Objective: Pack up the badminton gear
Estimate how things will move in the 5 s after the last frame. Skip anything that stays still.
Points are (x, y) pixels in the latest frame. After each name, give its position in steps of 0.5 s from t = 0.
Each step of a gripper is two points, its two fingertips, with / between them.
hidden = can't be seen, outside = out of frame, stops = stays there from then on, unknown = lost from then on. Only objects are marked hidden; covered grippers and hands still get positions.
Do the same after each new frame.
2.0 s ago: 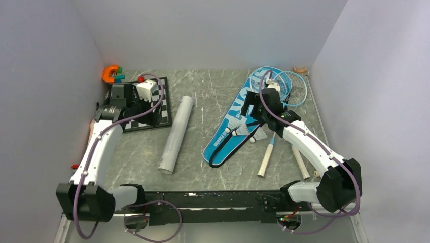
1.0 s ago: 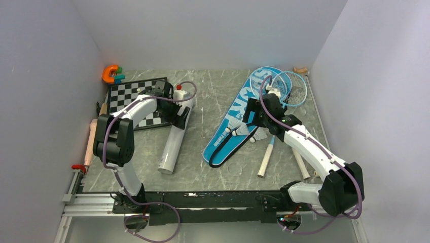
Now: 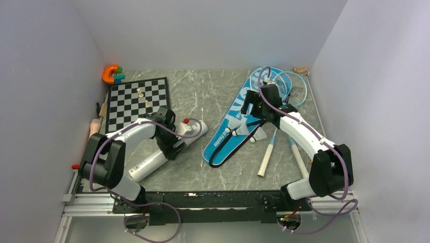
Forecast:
white shuttlecock: (233, 125) (233, 125) (233, 125) (233, 126) (226, 125) (217, 125) (211, 126) (208, 129) (206, 130) (206, 128) hidden
robot's left gripper: (167, 147)/(174, 159) (166, 147)/(172, 158) (162, 146)/(167, 158) (159, 146)/(164, 159) (161, 146)/(166, 158) (167, 148)/(170, 162) (171, 148)/(173, 162) stops
robot's right gripper: (241, 110)/(259, 115) (232, 111)/(246, 114) (228, 112)/(238, 114) (229, 118)/(233, 119) (230, 115)/(230, 115) (221, 107)/(221, 107) (209, 119)/(209, 119) (206, 121)/(212, 122) (212, 120)/(221, 120) (215, 121)/(226, 121) (214, 127)/(223, 127)

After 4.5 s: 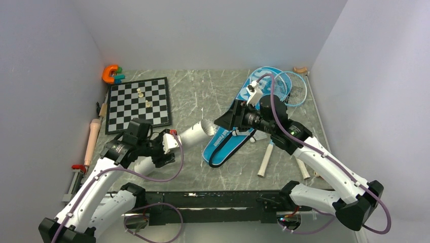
white shuttlecock: (241, 131) (241, 131) (241, 131) (241, 131) (241, 131) (238, 132) (228, 132) (217, 138) (210, 141) stops
robot's left gripper: (173, 146)/(175, 160) (173, 145)/(175, 160) (173, 146)/(175, 160) (171, 149)/(172, 163) stops
robot's right gripper: (215, 121)/(226, 122) (213, 127)/(222, 127) (207, 129)/(219, 128) (239, 111)/(250, 116) (241, 124)/(249, 128) (242, 127)/(242, 127) (230, 125)/(230, 125) (219, 136)/(220, 136) (206, 138)/(213, 136) (217, 132)/(227, 129) (214, 139)/(224, 138)

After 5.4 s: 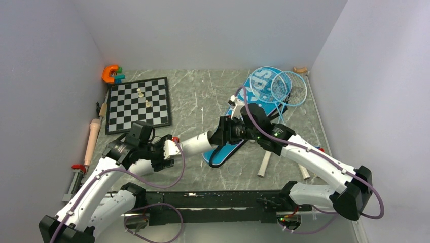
white shuttlecock: (259, 136) (259, 136) (259, 136) (259, 136) (257, 137) (243, 131) (228, 131) (216, 136) (212, 139) stops
robot's right gripper: (209, 141)/(218, 139) (221, 124)/(234, 123) (252, 121)/(267, 126) (258, 123)/(269, 127) (259, 130)/(260, 131) (251, 129)/(251, 129) (230, 121)/(230, 121) (218, 128)/(218, 128) (211, 133)/(216, 133) (218, 130)/(228, 130) (216, 137)/(224, 137)

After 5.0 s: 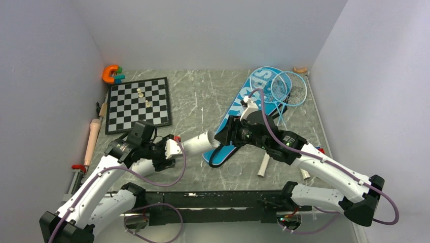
clear round tube lid: (232, 168) (232, 168) (232, 168) (232, 168) (232, 168) (232, 168) (233, 167) (230, 142) (225, 141) (219, 142) (215, 144)
robot's right gripper: (215, 136)/(225, 136) (209, 141)/(217, 140) (224, 128)/(237, 128) (236, 163)/(246, 164) (237, 167)/(245, 166) (236, 166)/(241, 166) (241, 163)/(241, 163) (237, 139)/(237, 139) (226, 136)/(226, 136) (222, 141)/(222, 141) (219, 143)/(219, 143)

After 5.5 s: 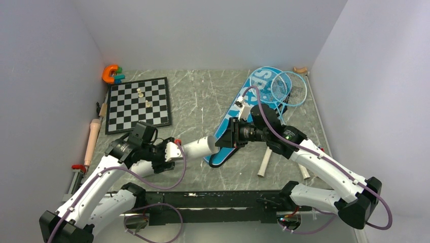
white shuttlecock tube: (174, 156) (174, 156) (174, 156) (174, 156) (174, 156) (172, 156) (162, 154) (152, 151) (147, 151) stops
clear round tube lid: (213, 144) (213, 144) (213, 144) (213, 144) (213, 144) (210, 143) (198, 136) (186, 129) (181, 126) hidden hidden
robot's left gripper: (174, 154)/(174, 168) (174, 154)/(174, 168) (174, 154)/(174, 168) (174, 154)/(174, 169) (174, 154)/(174, 168) (174, 154)/(174, 168) (172, 156)/(172, 170) (154, 148)/(159, 159) (145, 148)/(151, 157) (153, 126)/(163, 142) (196, 131)/(199, 150)
robot's right gripper: (216, 144)/(219, 143) (217, 145)/(225, 144) (218, 145)/(223, 144) (216, 145)/(221, 144) (215, 137)/(220, 136) (211, 140)/(215, 139) (208, 143)/(212, 142) (230, 114)/(243, 116) (252, 116)/(264, 123) (255, 114)/(268, 123) (254, 121)/(265, 129)

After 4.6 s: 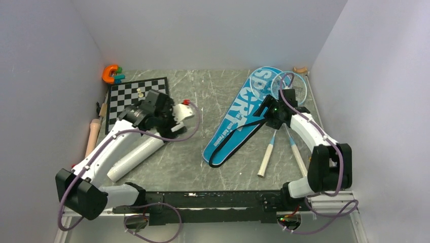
blue racket bag: (247, 114) (247, 114) (235, 118) (223, 123) (219, 125) (218, 127) (217, 127) (214, 127) (211, 127) (208, 129) (205, 133)
blue badminton racket: (277, 124) (277, 124) (273, 125) (267, 127) (264, 128) (263, 129) (263, 129) (261, 130) (258, 132) (262, 129) (271, 125)
blue badminton racket: (282, 121) (282, 121) (274, 123) (264, 124) (261, 126) (260, 127) (259, 127) (258, 128) (254, 130) (259, 127) (270, 124)
robot's left gripper: (167, 118)/(175, 136) (201, 131)/(203, 150) (199, 135)/(203, 153) (198, 136)/(203, 152) (210, 136)/(215, 153) (211, 141)/(213, 150) (211, 146)/(211, 146) (208, 137)/(208, 137) (204, 136)/(204, 136) (202, 138)/(202, 138) (199, 140)/(199, 140)
robot's right gripper: (254, 115)/(266, 124) (255, 119)/(265, 126) (244, 124)/(244, 124) (236, 131)/(236, 131) (231, 132)/(232, 132) (231, 132)/(231, 133) (227, 133)/(237, 138) (232, 124)/(244, 133) (239, 121)/(251, 129) (246, 117)/(257, 125) (255, 109)/(264, 119)

